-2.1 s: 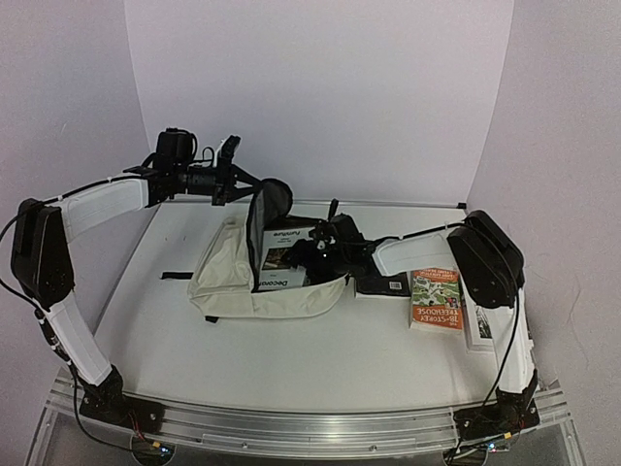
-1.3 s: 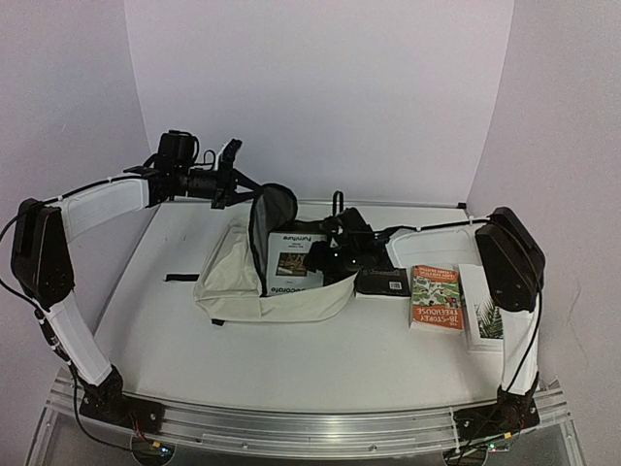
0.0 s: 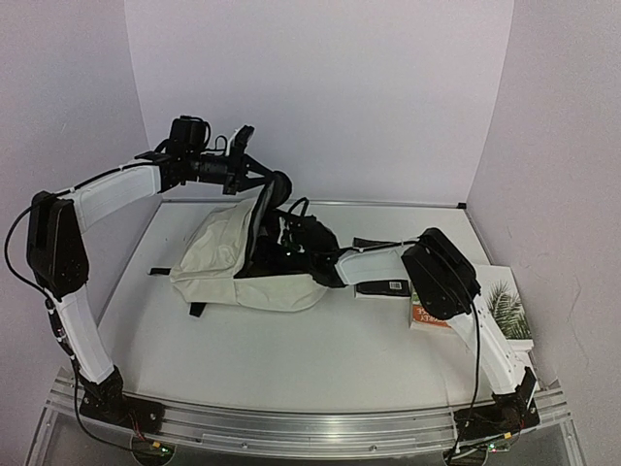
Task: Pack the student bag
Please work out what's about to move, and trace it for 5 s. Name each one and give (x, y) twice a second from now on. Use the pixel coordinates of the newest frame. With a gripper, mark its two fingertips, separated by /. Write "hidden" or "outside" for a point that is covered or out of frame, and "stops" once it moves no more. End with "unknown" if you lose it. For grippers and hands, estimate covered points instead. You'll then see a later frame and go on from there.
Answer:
white palm leaf book: (495, 307) (495, 307) (495, 307) (495, 307) (495, 307) (495, 307) (496, 308) (498, 309) (467, 300) (434, 290) (428, 290)
left gripper: (275, 174)/(273, 178) (276, 176)/(274, 180) (214, 184)/(213, 188) (202, 205)/(201, 209) (202, 221)/(201, 225) stops
right gripper: (248, 256)/(251, 263) (244, 255)/(247, 262) (259, 219)/(280, 239) (362, 230)/(389, 248) (432, 255)/(476, 274) (441, 270)/(476, 279) (444, 269)/(468, 275) (446, 268)/(460, 271) (417, 259)/(428, 262) (385, 249)/(395, 253) (406, 251)/(423, 262)

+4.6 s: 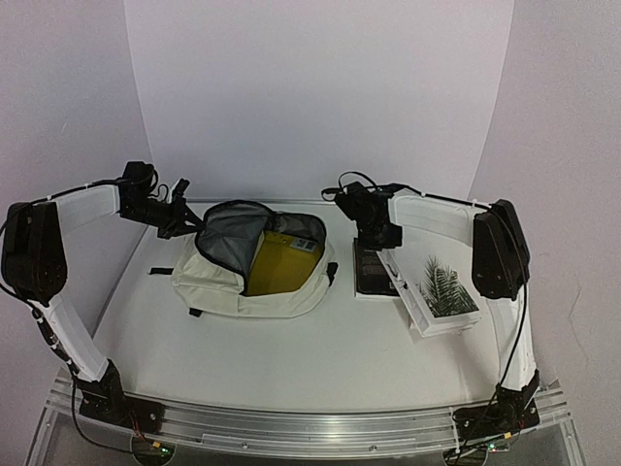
white palm leaf book: (428, 288) (428, 290) (428, 292) (426, 292) (425, 292) (425, 292) (414, 290) (403, 288) stops
right gripper: (378, 248)/(388, 251) (413, 252)/(431, 264) (448, 256)/(475, 277) (446, 267)/(468, 291) (444, 275)/(463, 302) (450, 245)/(475, 270) (433, 265)/(455, 288) (415, 284)/(436, 306) (425, 263)/(448, 286) (425, 259)/(442, 283) (421, 257)/(435, 279)

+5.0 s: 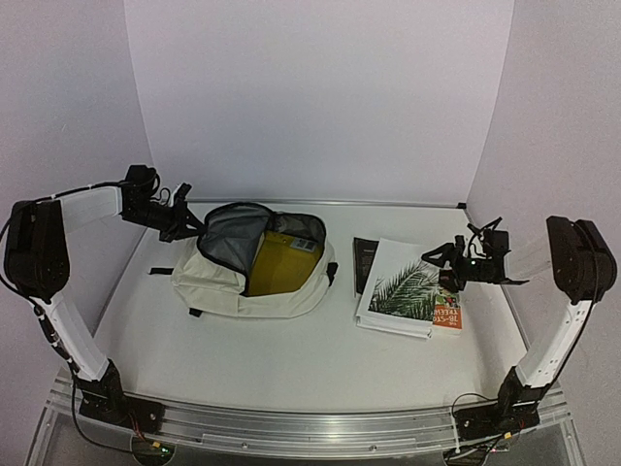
white palm leaf book: (401, 287) (396, 288) (395, 275) (397, 251) (402, 268) (391, 292) (388, 298) (386, 298) (376, 295) (366, 293) (360, 289)
black book: (380, 268) (380, 268) (380, 268) (380, 268) (380, 268) (380, 268) (380, 268) (380, 268) (374, 267) (369, 266) (366, 265)
orange Treehouse book: (436, 298) (436, 299) (437, 299) (437, 299) (437, 299) (437, 299) (437, 299) (436, 299) (430, 297) (424, 294) (420, 293)
left gripper: (207, 227)/(206, 231) (207, 227)/(206, 231) (207, 227)/(206, 231) (207, 227)/(206, 231) (208, 227)/(207, 231) (208, 227)/(207, 231) (208, 227)/(207, 231) (208, 226)/(206, 230) (207, 220)/(199, 226) (207, 214)/(193, 222) (207, 210)/(189, 220)
right gripper: (421, 257)/(435, 279) (423, 259)/(430, 273) (422, 244)/(429, 255) (420, 217)/(432, 228) (414, 228)/(430, 234) (380, 235)/(404, 241) (390, 252)/(414, 265) (404, 268)/(427, 288) (392, 267)/(413, 288) (380, 266)/(399, 288) (372, 264)/(387, 283)

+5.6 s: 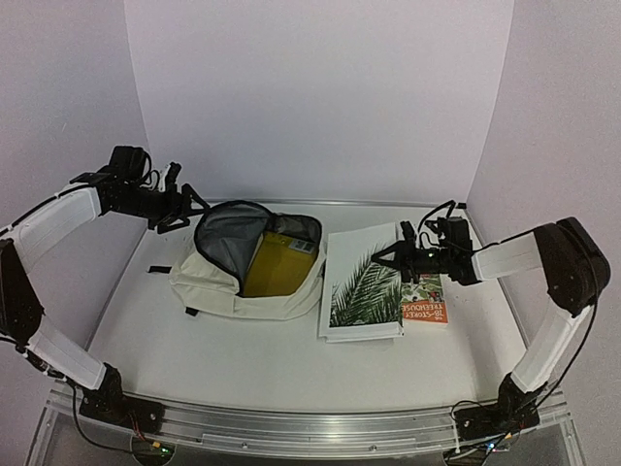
cream backpack: (249, 264) (249, 264) (249, 264) (249, 264) (248, 261) (244, 262) (240, 265) (239, 266) stops
white palm leaf book: (362, 283) (378, 234) (339, 222) (294, 226) (285, 251) (282, 260) (273, 269) (271, 270) (268, 271) (265, 272) (263, 273)
left gripper: (210, 210)/(189, 223) (206, 214)/(188, 231) (211, 218)/(202, 231) (214, 227)/(213, 231) (213, 205)/(212, 207) (217, 196)/(216, 199) (227, 199)/(226, 202) stops
right gripper: (371, 257)/(377, 270) (392, 206)/(400, 216) (350, 195)/(359, 205) (302, 202)/(311, 212) (293, 230)/(301, 240) (295, 237)/(302, 249) (287, 249)/(296, 262) (286, 256)/(294, 268) (285, 264)/(292, 275) (284, 272)/(290, 281) (283, 280)/(288, 288)

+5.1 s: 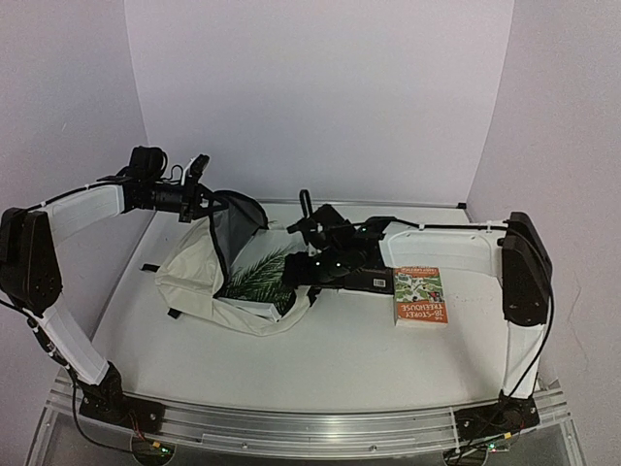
white palm leaf book: (262, 273) (260, 273) (254, 272) (244, 269) (246, 270) (249, 271) (249, 271) (249, 271) (253, 265) (256, 258) (256, 258)
left gripper: (229, 204)/(228, 207) (228, 204)/(227, 207) (231, 206)/(229, 209) (237, 210)/(235, 214) (228, 205)/(226, 208) (219, 200)/(218, 203) stops
right gripper: (282, 282)/(287, 289) (274, 279)/(279, 286) (263, 274)/(268, 281) (248, 265)/(255, 273) (261, 280)/(267, 286) (273, 294)/(279, 299) (273, 304)/(282, 309) (270, 312)/(283, 317) (283, 293)/(294, 296) (297, 272)/(306, 274) (305, 265)/(310, 269)

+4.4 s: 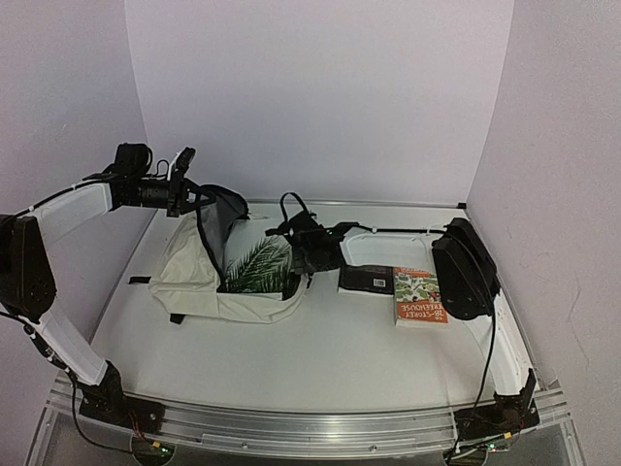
cream backpack: (229, 263) (229, 263) (229, 263) (229, 263) (227, 263) (230, 259) (239, 253) (239, 263) (233, 282) stops
white palm leaf book: (256, 258) (256, 258) (256, 258) (256, 258) (255, 258) (256, 251) (260, 235) (263, 246) (265, 271) stops
left gripper: (216, 198)/(215, 201) (216, 198)/(215, 201) (216, 198)/(215, 201) (216, 198)/(215, 201) (216, 198)/(215, 201) (214, 193)/(213, 196) (205, 176)/(204, 180) (193, 183)/(184, 190) (196, 199)/(176, 210) (284, 173)/(265, 179) (304, 204)/(284, 208)
right gripper: (296, 273)/(306, 275) (304, 266)/(310, 270) (291, 278)/(298, 283) (285, 291)/(292, 295) (285, 295)/(290, 297) (288, 280)/(292, 282) (294, 240)/(297, 244) (295, 254)/(299, 260) (295, 298)/(297, 304) stops

